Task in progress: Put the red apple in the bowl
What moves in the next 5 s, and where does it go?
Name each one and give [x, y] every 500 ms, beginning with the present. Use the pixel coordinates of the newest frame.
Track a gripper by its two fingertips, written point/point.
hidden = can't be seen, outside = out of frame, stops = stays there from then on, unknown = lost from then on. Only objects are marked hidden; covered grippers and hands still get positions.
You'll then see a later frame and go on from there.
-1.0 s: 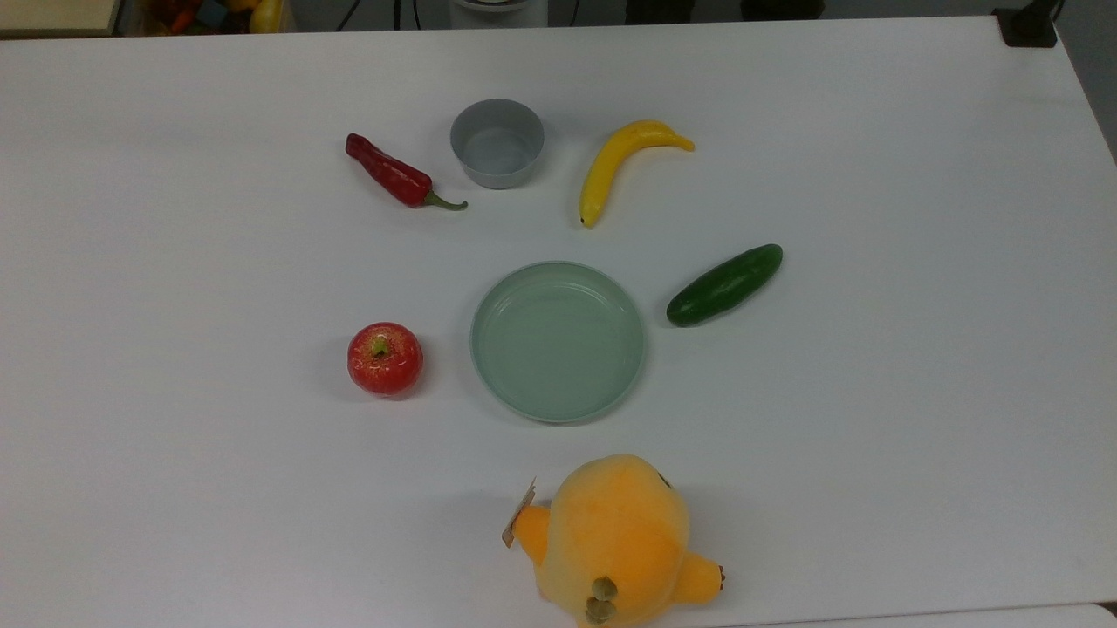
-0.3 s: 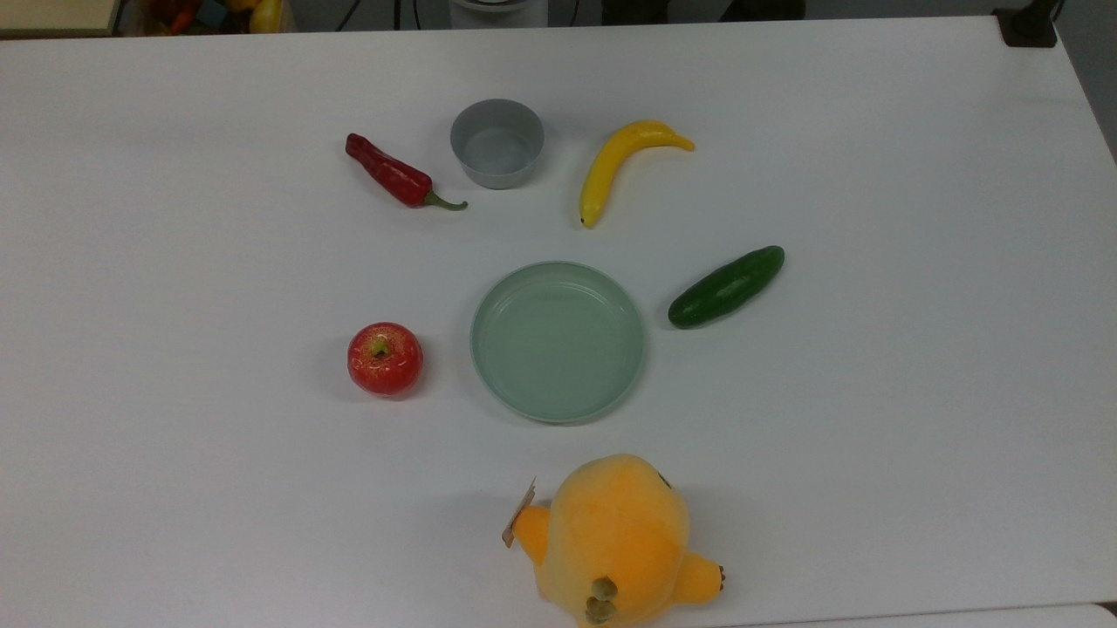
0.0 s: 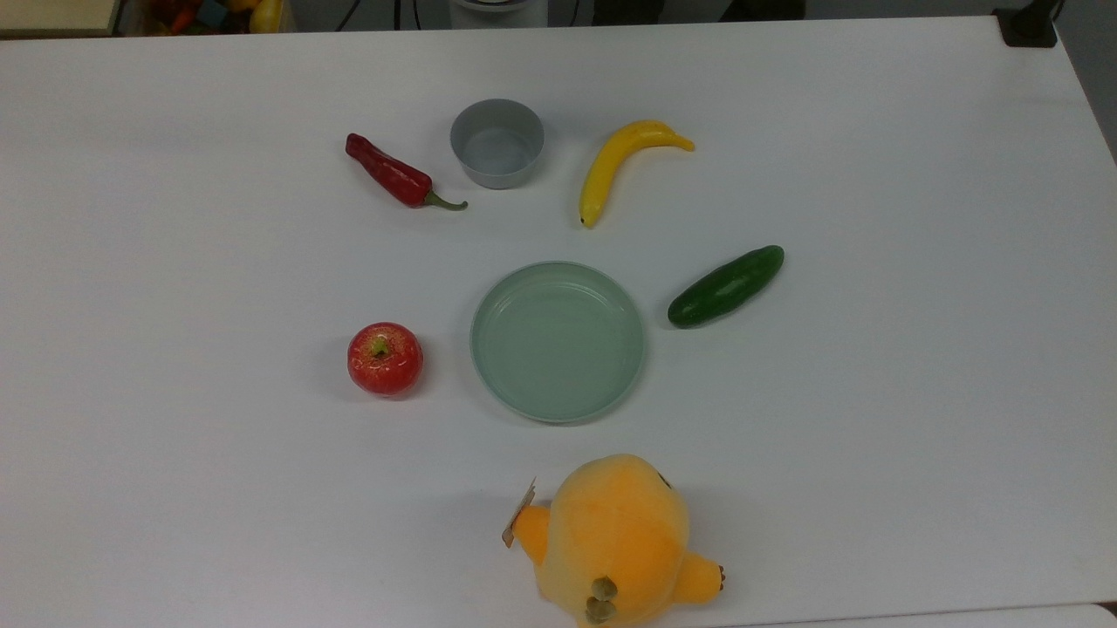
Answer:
red apple: [384, 358] [384, 358] [384, 358] [384, 358] [384, 358] [384, 358] [384, 358] [376, 358] [364, 349] [357, 326] [384, 208]
black robot gripper: outside outside [391, 47]/[503, 45] [366, 124]/[472, 126] [355, 233]/[458, 237] [347, 310]/[443, 315] [334, 340]/[428, 346] [325, 354]/[411, 360] [325, 348]/[404, 352] [317, 325]/[398, 330] [339, 203]/[427, 208]

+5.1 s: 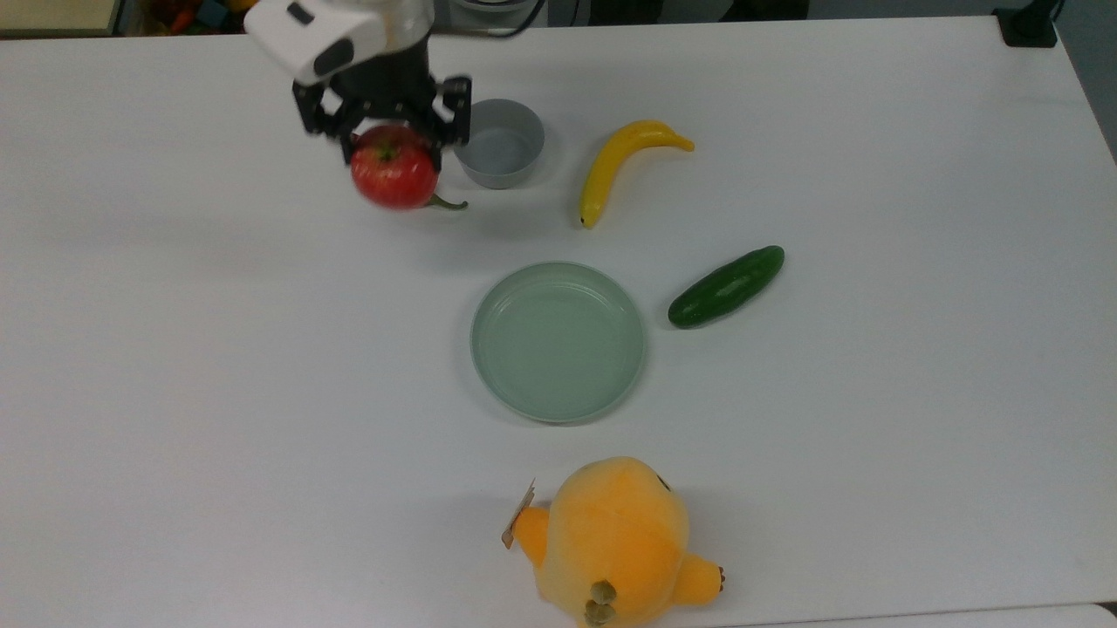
red apple: [394, 167] [464, 61] [493, 80] [511, 123] [509, 131] stops
black robot gripper: [347, 162]/[438, 167] [421, 61]/[506, 60] [458, 78]/[530, 76] [478, 119]/[546, 122] [474, 127]/[542, 131] [465, 126]/[538, 130] [454, 118]/[535, 123] [437, 85]/[526, 93] [431, 56]/[527, 63] outside outside

